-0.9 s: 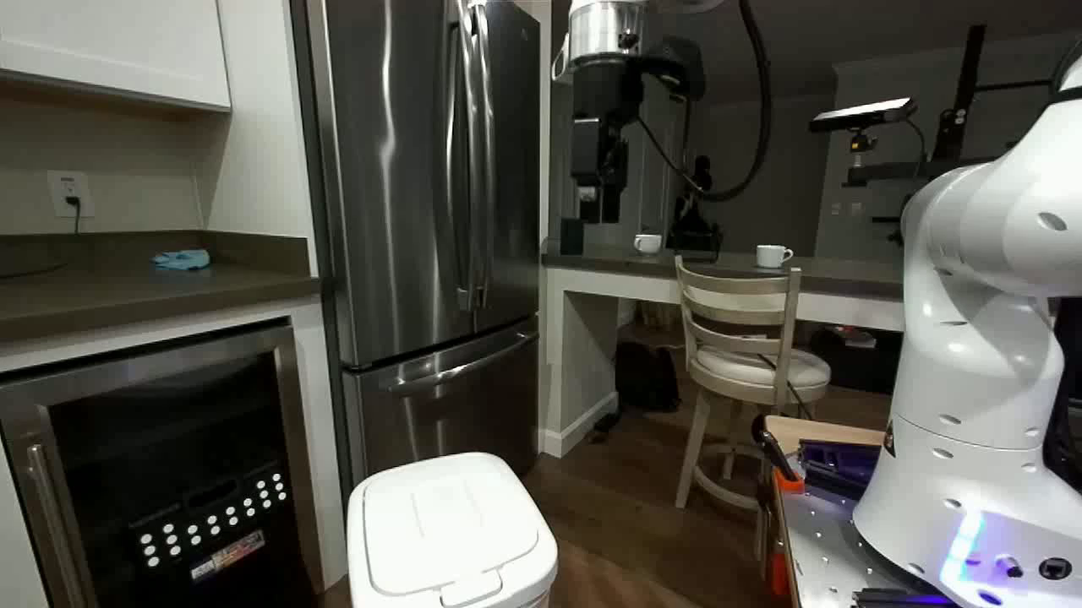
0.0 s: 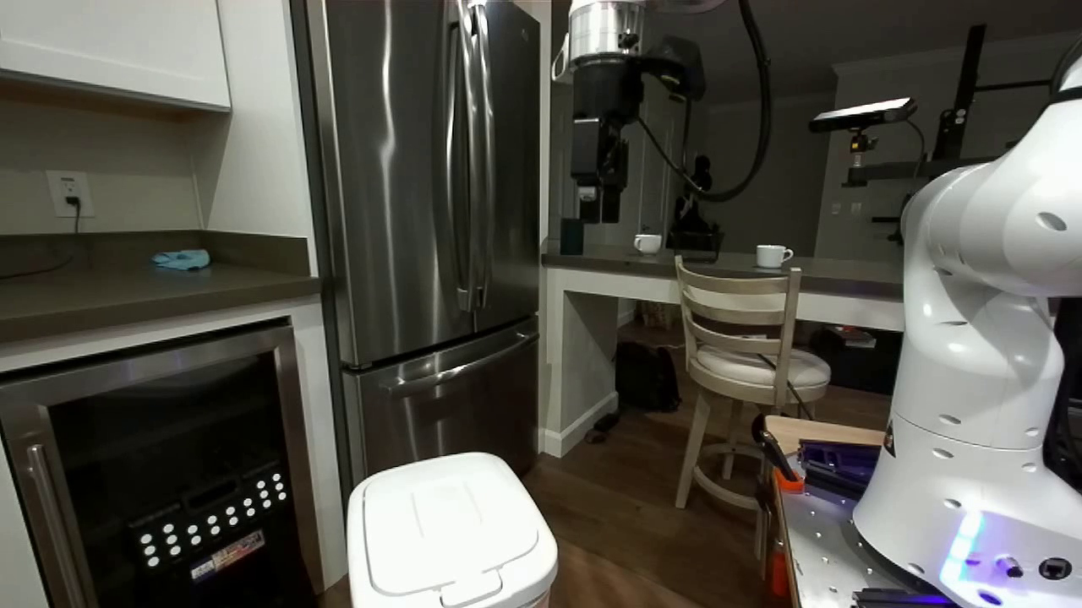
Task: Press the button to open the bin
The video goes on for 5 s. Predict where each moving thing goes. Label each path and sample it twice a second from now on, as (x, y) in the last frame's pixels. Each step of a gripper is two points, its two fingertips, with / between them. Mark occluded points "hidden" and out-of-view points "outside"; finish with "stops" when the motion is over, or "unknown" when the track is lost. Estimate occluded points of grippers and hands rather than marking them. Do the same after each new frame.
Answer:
black robot gripper: (590, 221)/(610, 221) (590, 221)/(610, 221) (586, 238)/(607, 235) (555, 361)/(580, 341) (528, 463)/(544, 438) (496, 518)/(498, 507) (478, 551)/(479, 548) (470, 569)/(472, 566) outside outside outside

